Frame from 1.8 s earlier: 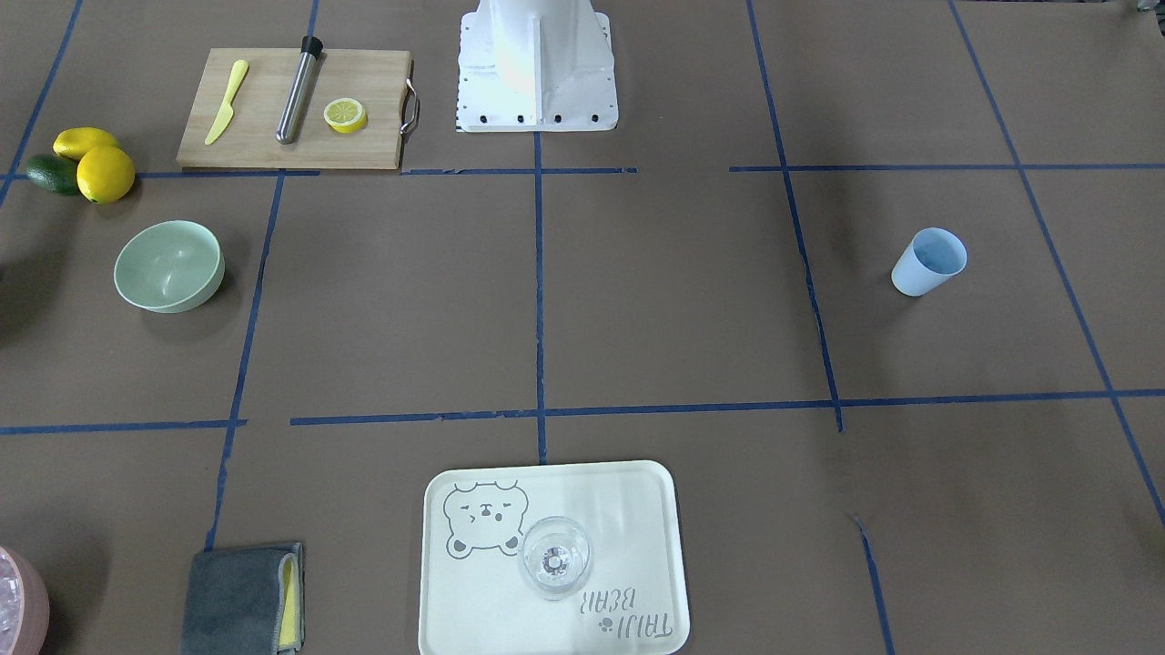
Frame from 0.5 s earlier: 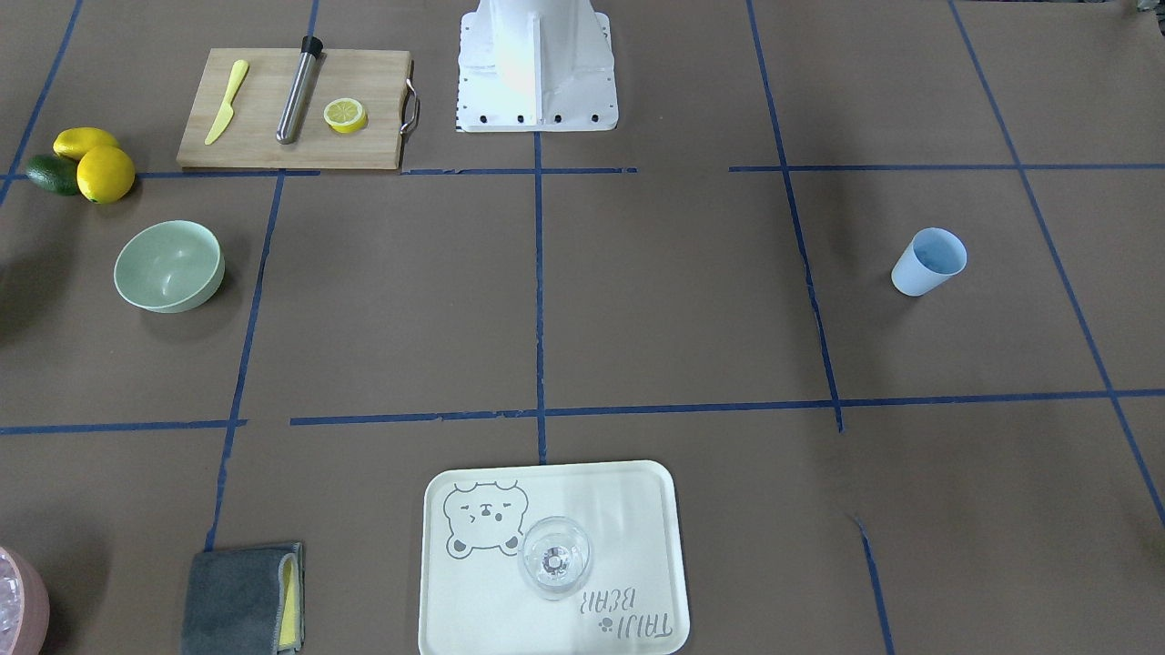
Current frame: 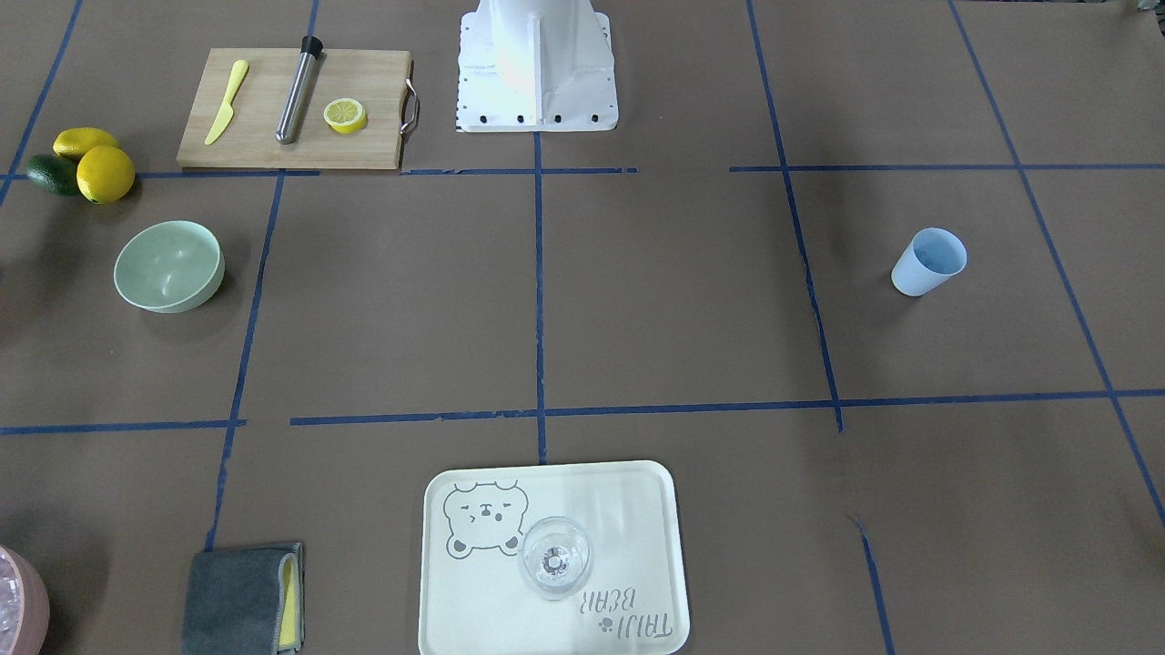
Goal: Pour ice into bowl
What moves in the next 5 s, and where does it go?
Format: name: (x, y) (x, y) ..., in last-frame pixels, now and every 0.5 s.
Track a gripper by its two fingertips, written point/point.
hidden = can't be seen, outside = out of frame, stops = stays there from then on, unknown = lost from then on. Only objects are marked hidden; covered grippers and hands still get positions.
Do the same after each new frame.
pale green bowl: (169, 266) (169, 266) (169, 266) (170, 264) (173, 258) (181, 254) (273, 270) (369, 284) (493, 286) (593, 288) (600, 289)
robot's right gripper: outside (14, 273)/outside (74, 247)/(11, 265) (136, 251)/(87, 263) (151, 262)/(121, 268) (142, 268)/(135, 270) (193, 288)/(191, 289) (332, 298)/(330, 298) (473, 278)/(470, 278) (555, 294)/(552, 293) (564, 297)/(546, 296)

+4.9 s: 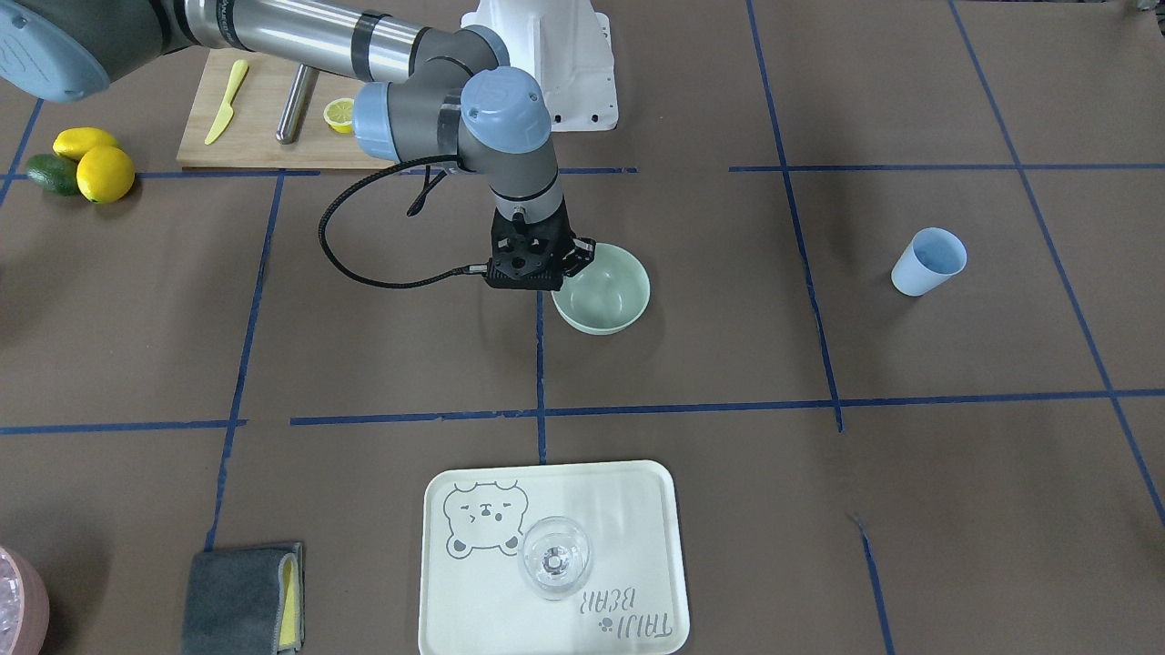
robot's left gripper: outside outside outside outside outside outside (1126, 304)/(1046, 279) (1049, 259)/(980, 240) (1026, 244)/(959, 233) (994, 239)/(930, 231) (975, 240)/(914, 233)
robot's right gripper: (560, 295)/(551, 295) (570, 307)/(508, 306) (397, 333)/(315, 342) (41, 372)/outside outside outside outside outside outside stops

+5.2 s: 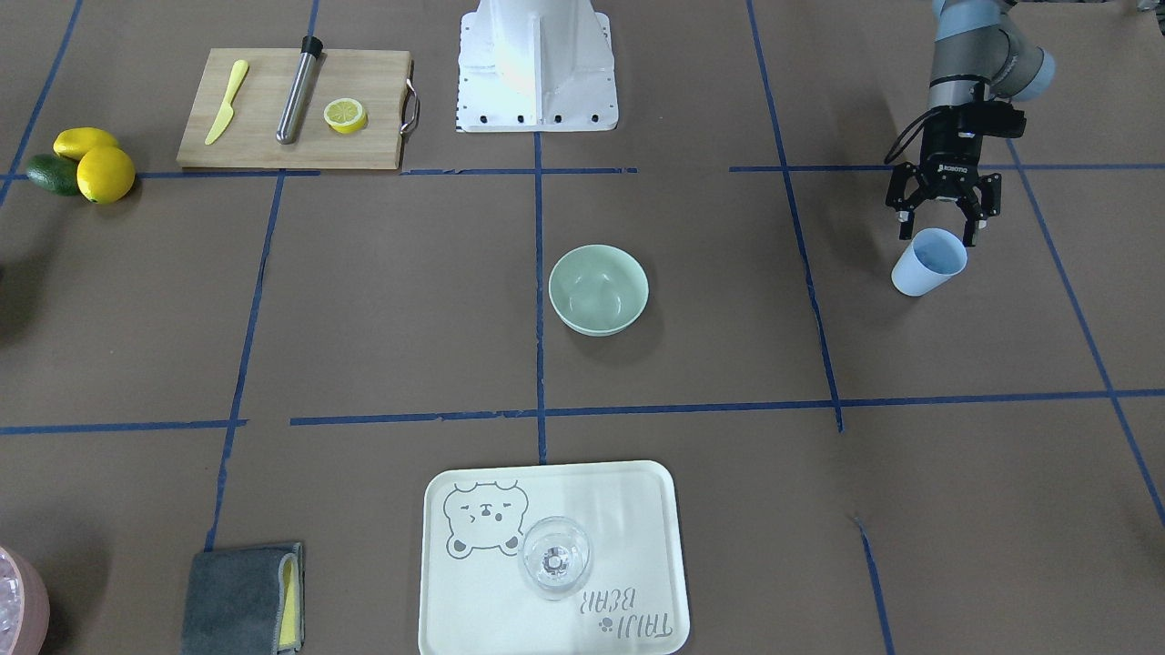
light blue cup: (928, 262) (923, 262) (923, 262) (924, 262) (925, 262) (922, 262) (919, 262) (850, 282) (777, 302) (715, 315) (694, 298)
robot's left gripper: (967, 247)/(908, 241) (943, 266)/(885, 261) (947, 271)/(889, 267) (949, 274)/(892, 270) (949, 280)/(891, 276) (942, 285)/(889, 283) (931, 288)/(889, 285) (911, 307)/(863, 301) (815, 342)/(768, 335) (740, 351)/(703, 344) (692, 322)/(669, 321)

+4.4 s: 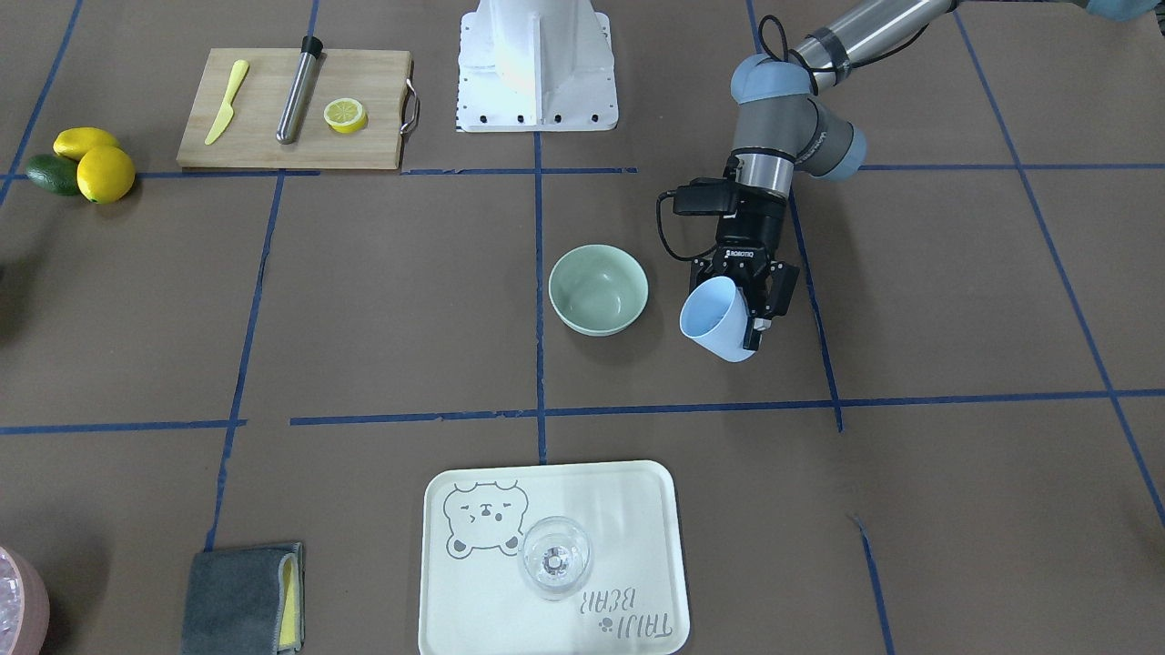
light blue cup: (719, 318) (698, 301) (678, 284) (662, 271) (658, 270) (654, 268) (655, 269) (667, 274) (698, 279) (772, 280) (858, 276)
robot's left gripper: (751, 352)/(711, 345) (696, 328)/(671, 324) (687, 300)/(674, 307) (670, 289)/(673, 300) (657, 286)/(674, 299) (652, 282)/(676, 296) (655, 277)/(675, 295) (676, 295)/(670, 308) (718, 301)/(680, 300) (780, 318)/(730, 308) (866, 304)/(820, 292)

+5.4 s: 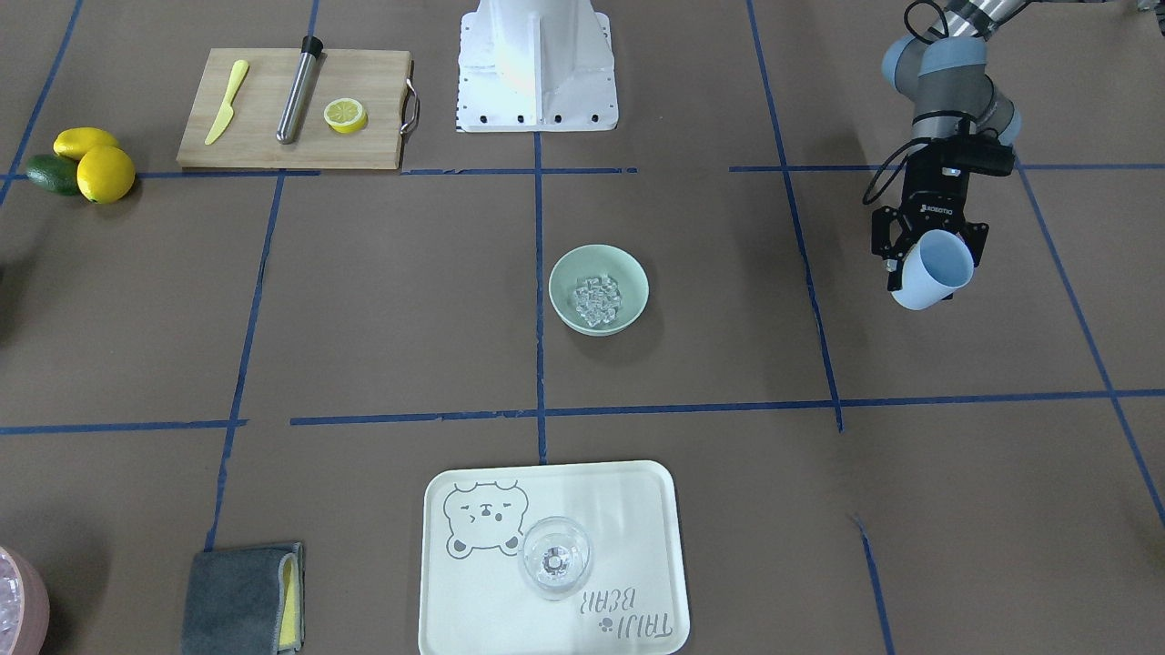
light blue cup: (934, 269) (942, 276) (950, 283) (957, 289) (955, 288) (952, 287) (949, 286) stops
robot's left gripper: (939, 300)/(892, 292) (966, 311)/(920, 307) (970, 315)/(925, 313) (970, 316)/(926, 314) (959, 312)/(916, 310) (962, 308)/(910, 305) (992, 299)/(930, 297) (998, 285)/(934, 280) (1003, 301)/(929, 287) (1135, 335)/(1040, 319) outside

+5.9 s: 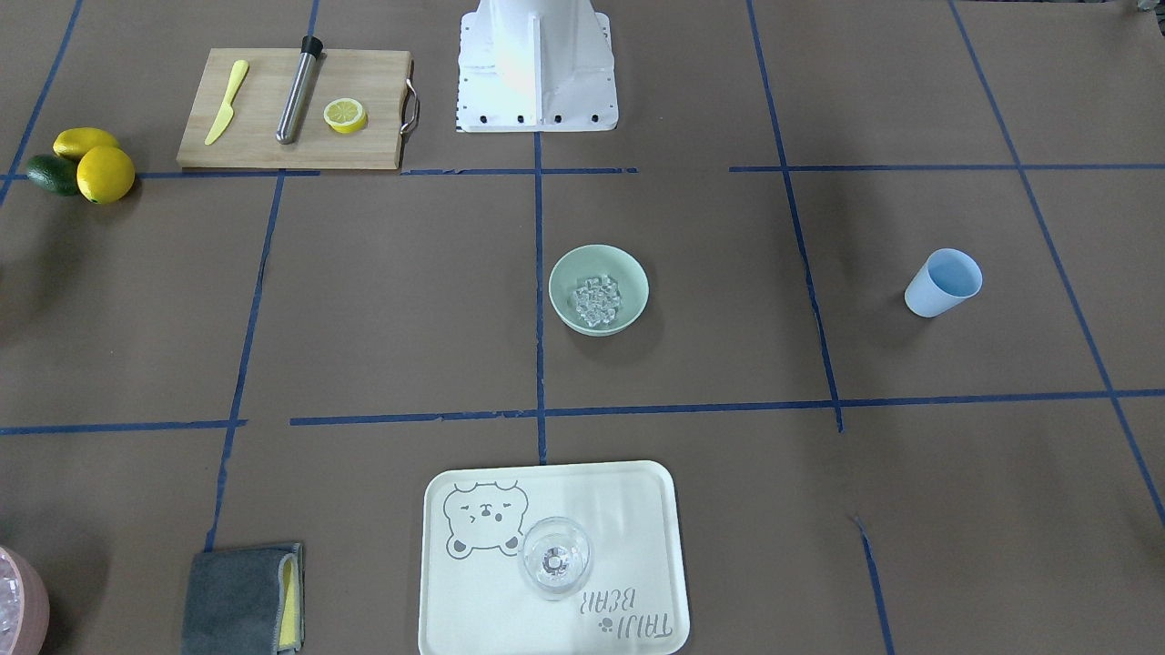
pale green bowl: (597, 289) (597, 289) (597, 289) (597, 289) (597, 289) (597, 289) (585, 290) (560, 292) (459, 292) (303, 291) (164, 289)
ice cubes: (595, 300) (595, 300) (595, 300) (595, 300) (595, 300) (595, 300) (585, 303) (564, 307) (469, 308) (320, 305) (187, 302)
robot's right gripper: outside (130, 231)/(54, 257) (388, 254)/(316, 271) (558, 275)/(489, 283) (582, 294)/(517, 297) (579, 296)/(524, 298) (550, 313)/(545, 314) (535, 313)/(532, 313) (433, 293)/(429, 293) (237, 316)/(234, 317) (109, 311)/(106, 312)

